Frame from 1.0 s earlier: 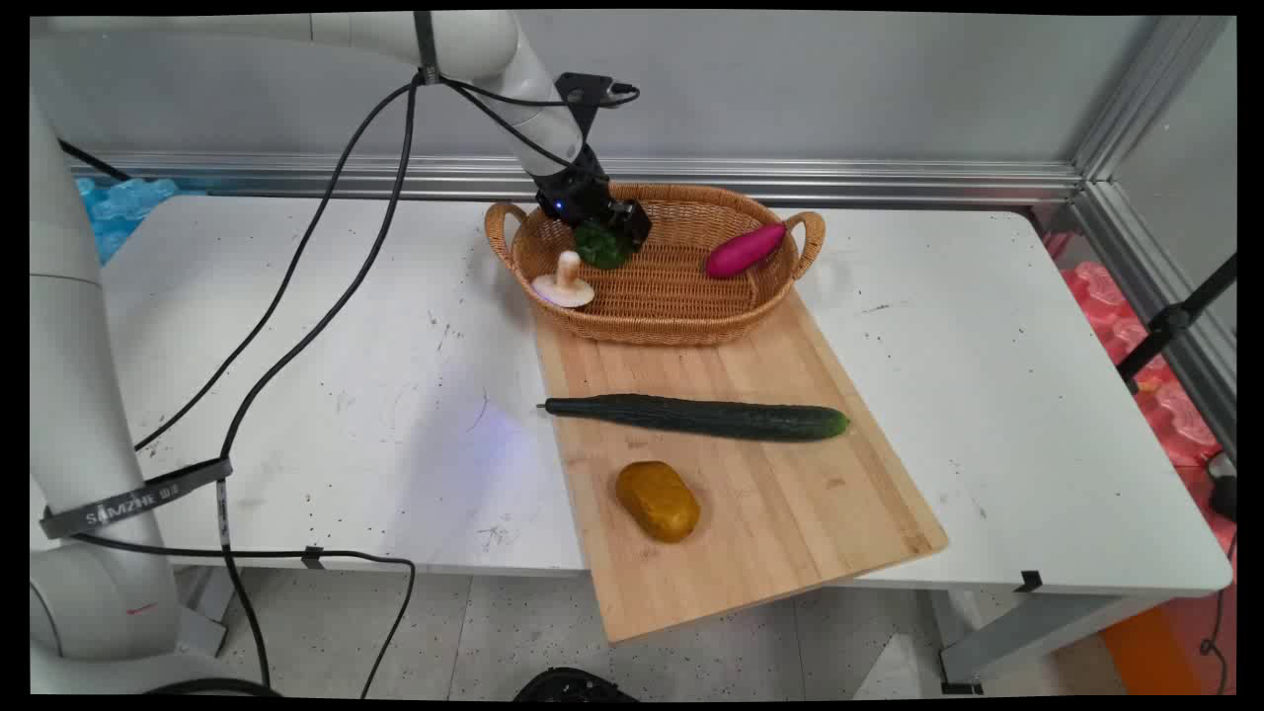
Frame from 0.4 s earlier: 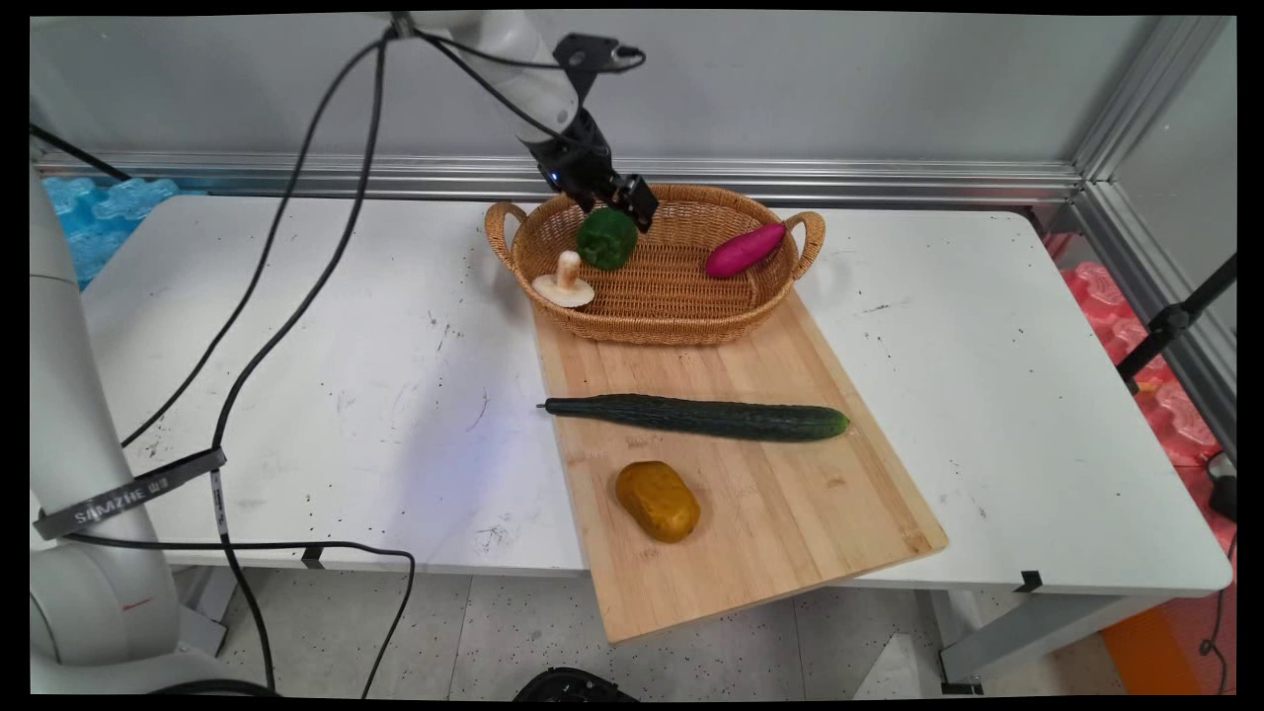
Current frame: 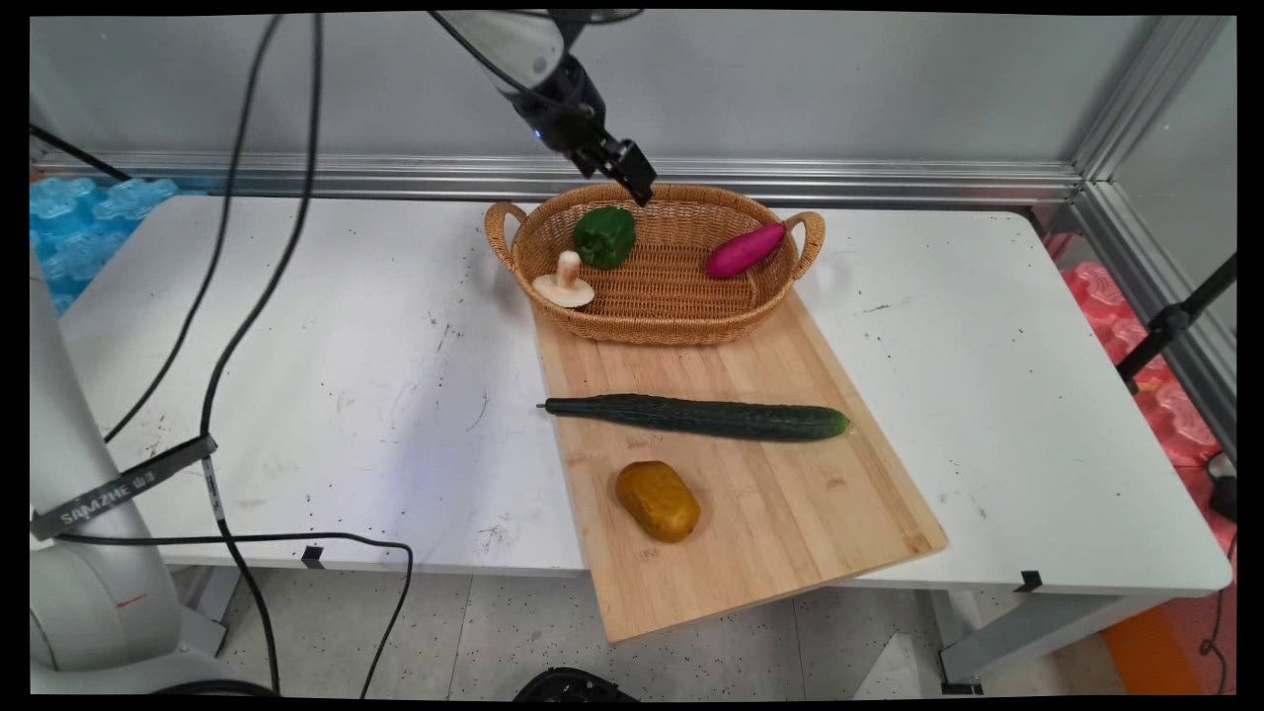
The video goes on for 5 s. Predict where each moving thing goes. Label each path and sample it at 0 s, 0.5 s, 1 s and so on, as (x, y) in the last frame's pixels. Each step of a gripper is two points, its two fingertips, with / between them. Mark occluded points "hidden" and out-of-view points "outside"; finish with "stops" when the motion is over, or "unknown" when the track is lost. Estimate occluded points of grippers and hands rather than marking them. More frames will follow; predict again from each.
yellow-brown potato: (658, 500) (658, 500) (658, 500) (658, 500) (658, 500) (658, 500) (659, 500) (661, 500) (656, 502) (663, 444) (659, 365)
black robot gripper: (644, 201)/(602, 180) (621, 211)/(597, 180) (574, 247)/(574, 188) (545, 310)/(577, 238) (552, 392)/(610, 316) (580, 467)/(648, 394) (606, 503)/(665, 436) (634, 526)/(682, 473) (630, 527)/(670, 480) (643, 474)/(671, 419) (647, 396)/(662, 343)

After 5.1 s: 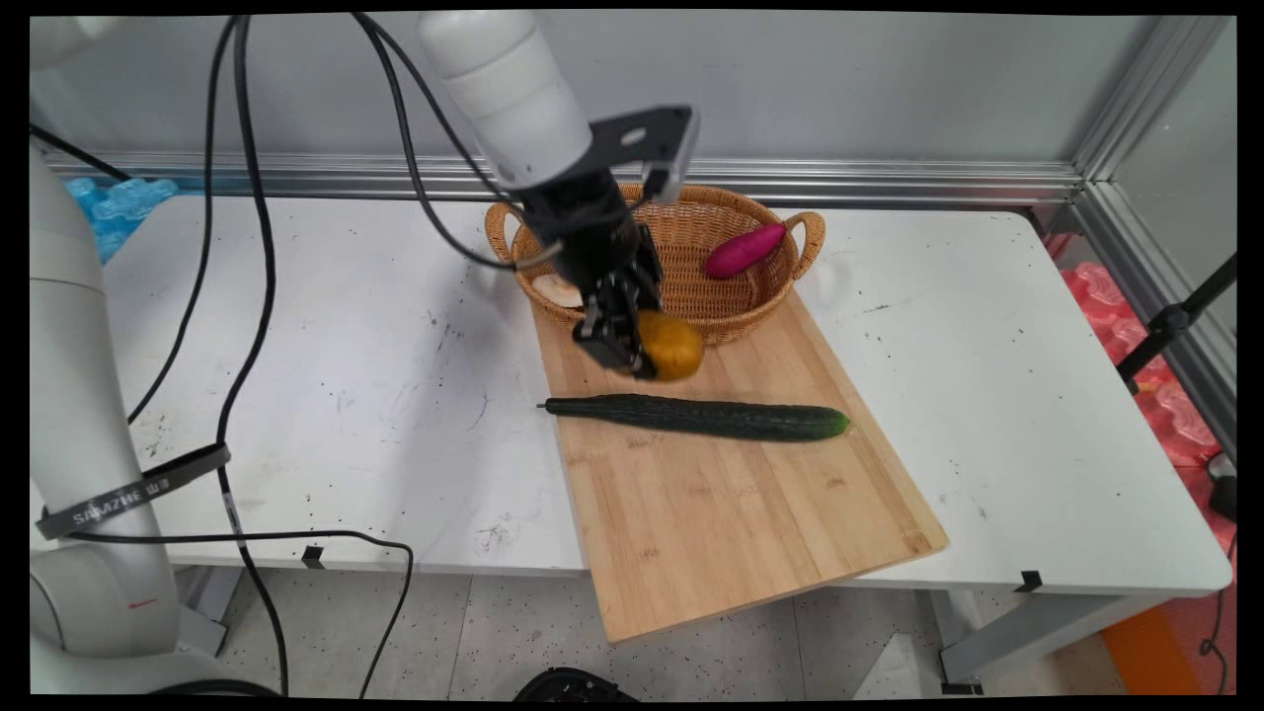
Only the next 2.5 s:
yellow-brown potato: (658, 344) (659, 268) (661, 228) (657, 236) (650, 264) (640, 286)
black robot gripper: (648, 375)/(660, 322) (656, 296)/(655, 250) (667, 250)/(655, 212) (668, 254)/(651, 219) (663, 278)/(644, 246) (658, 296)/(636, 267)

